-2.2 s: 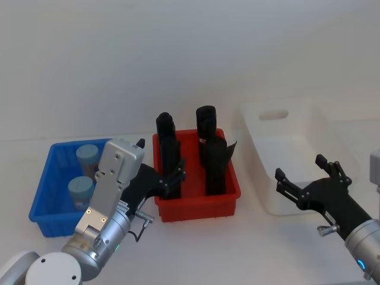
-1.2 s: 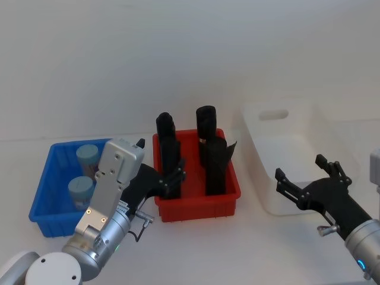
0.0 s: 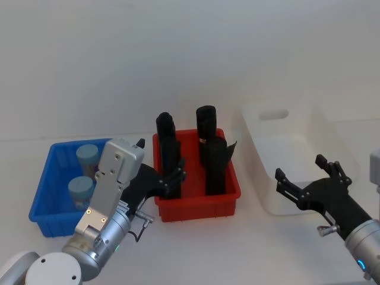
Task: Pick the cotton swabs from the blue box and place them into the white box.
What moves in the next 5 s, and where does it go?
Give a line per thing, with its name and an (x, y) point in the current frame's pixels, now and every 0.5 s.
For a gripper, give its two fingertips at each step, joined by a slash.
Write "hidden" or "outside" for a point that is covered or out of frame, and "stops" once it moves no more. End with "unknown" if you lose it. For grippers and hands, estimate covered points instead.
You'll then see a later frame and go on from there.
cotton swab jar with light blue lid: (83, 193) (83, 193) (83, 193) hidden hidden (83, 193) (84, 191) (86, 188) (91, 179) (100, 161) (122, 158)
robot's left gripper: (142, 144)/(181, 162) (140, 144)/(179, 162) (121, 147)/(158, 161) (92, 154)/(128, 164) (74, 167)/(109, 174) (62, 178)/(97, 183) (64, 185)/(92, 188) (72, 185)/(95, 188) (73, 166)/(96, 171) (87, 145)/(110, 154) (116, 134)/(137, 147)

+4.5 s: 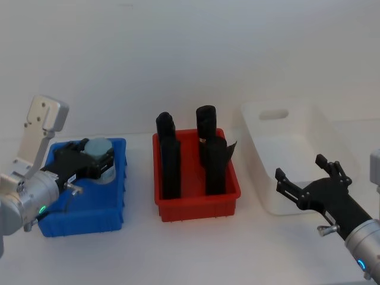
cotton swab jar with light blue lid: (100, 161) (122, 158) (144, 155) (166, 152) (168, 152) (169, 152) (170, 152) (170, 152) (169, 152) (170, 151) (186, 146)
robot's left gripper: (87, 145)/(110, 154) (116, 134)/(137, 147) (146, 131)/(165, 146) (156, 131)/(175, 147) (160, 130)/(178, 147) (161, 131)/(179, 147) (161, 130)/(179, 147) (161, 130)/(179, 147) (161, 130)/(179, 147) (157, 127)/(182, 151) (156, 127)/(183, 152)
robot's right gripper: (278, 172)/(317, 158) (278, 172)/(317, 158) (278, 172)/(317, 158) (263, 178)/(300, 161) (225, 190)/(258, 166) (184, 195)/(214, 166) (168, 183)/(199, 156) (156, 172)/(187, 147) (154, 166)/(174, 150) (152, 166)/(171, 150) (167, 157)/(187, 143)

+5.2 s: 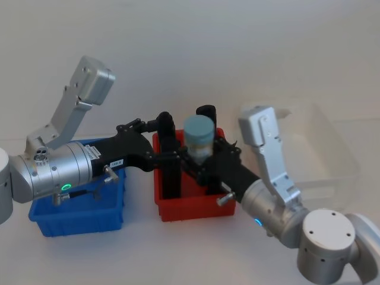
cotton swab jar with light blue lid: (199, 142) (258, 136) (302, 135) (293, 153) (284, 170) (280, 178) stops
robot's left gripper: (156, 127)/(183, 152) (156, 127)/(183, 152) (156, 127)/(183, 152) (156, 127)/(183, 152) (156, 127)/(183, 152) (156, 127)/(183, 152) (156, 127)/(183, 152) (156, 127)/(183, 152) (155, 129)/(184, 154) (153, 133)/(184, 156) (149, 137)/(184, 159)
robot's right gripper: (181, 152)/(202, 140) (239, 142)/(263, 134) (284, 139)/(307, 134) (281, 146)/(302, 141) (271, 154)/(292, 148) (264, 155)/(294, 146) (268, 138)/(300, 128) (281, 118)/(316, 109) (282, 125)/(318, 116) (282, 144)/(318, 133) (279, 163)/(317, 151)

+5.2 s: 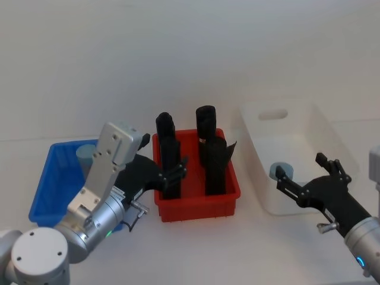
black garbage bag roll: (216, 166) (216, 166) (216, 166) (216, 166) (216, 166) (216, 166) (216, 166) (215, 164) (214, 159) (234, 128) (267, 112)
robot's right gripper: (278, 170)/(317, 157) (278, 172)/(317, 158) (278, 172)/(316, 158) (268, 170)/(305, 155) (245, 166)/(278, 149) (221, 163)/(250, 145) (202, 163)/(230, 144) (196, 159)/(215, 146) (200, 144)/(214, 135) (219, 113)/(235, 104) (254, 94)/(272, 86)

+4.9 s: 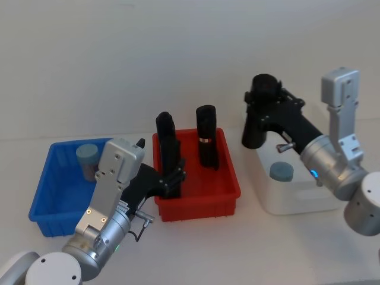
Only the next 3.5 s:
black garbage bag roll: (259, 111) (299, 116) (324, 132) (310, 146) (296, 159) (285, 170) stops
robot's right gripper: (248, 95)/(265, 87) (287, 99)/(306, 92) (312, 115)/(331, 109) (314, 127)/(335, 121) (307, 132)/(342, 123) (310, 130)/(346, 121) stops

